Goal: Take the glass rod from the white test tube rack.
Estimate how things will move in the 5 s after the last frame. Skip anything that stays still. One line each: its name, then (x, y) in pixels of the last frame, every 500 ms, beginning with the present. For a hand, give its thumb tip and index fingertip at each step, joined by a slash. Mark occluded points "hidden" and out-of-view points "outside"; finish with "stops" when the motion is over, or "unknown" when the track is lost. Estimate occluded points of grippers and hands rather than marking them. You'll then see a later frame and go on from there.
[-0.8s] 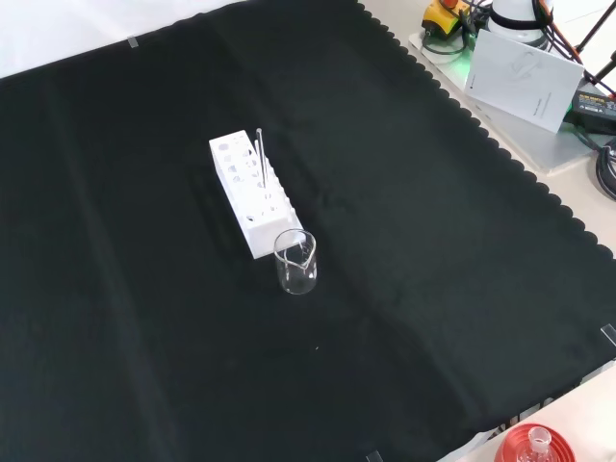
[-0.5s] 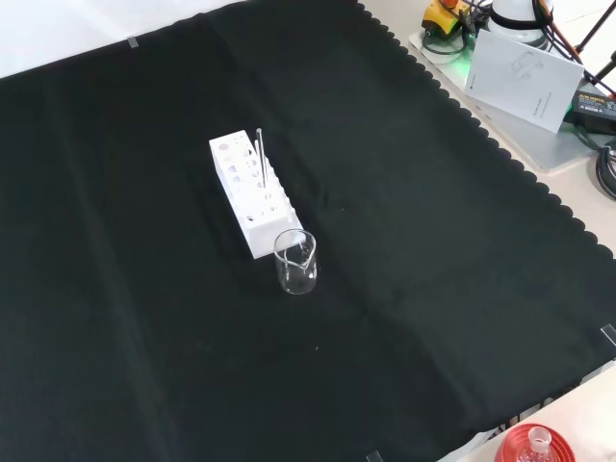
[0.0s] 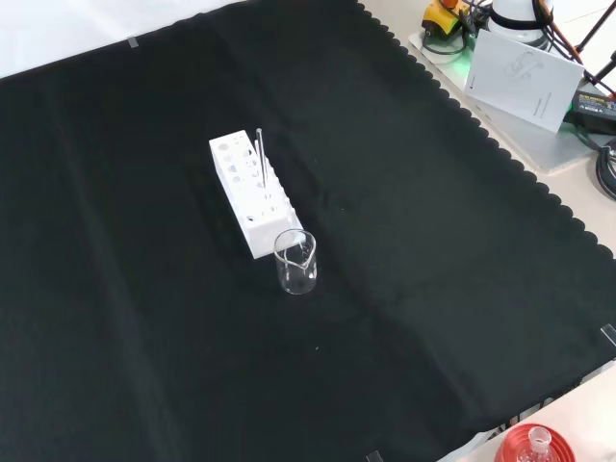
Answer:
white and black robot hand: outside outside outside (306, 13)/(249, 1) (306, 35)/(249, 27) (307, 62)/(249, 58) (310, 85)/(254, 85) (315, 105)/(259, 109) (309, 116)/(254, 122) (298, 122)/(247, 128) (289, 128)/(242, 134)

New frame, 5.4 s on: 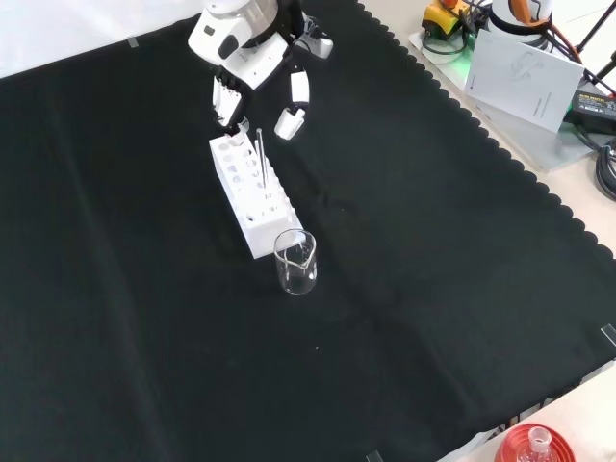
glass rod: (264, 178) (264, 178) (264, 178) (264, 178) (263, 174) (261, 162) (262, 147) (265, 131) (268, 116) (278, 114) (289, 115)
white and black robot hand: (281, 134)/(239, 140) (278, 138)/(241, 144) (275, 143)/(244, 148) (271, 146)/(248, 151) (267, 144)/(252, 147) (266, 132)/(253, 134) (269, 115)/(256, 116) (274, 97)/(260, 97) (280, 81)/(265, 79) (291, 75)/(277, 73) (302, 73)/(289, 71)

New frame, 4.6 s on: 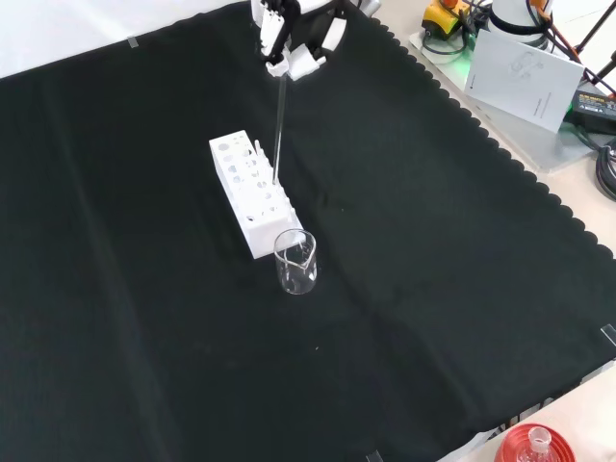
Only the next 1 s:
white and black robot hand: (294, 74)/(279, 72) (304, 73)/(292, 70) (304, 72)/(292, 69)

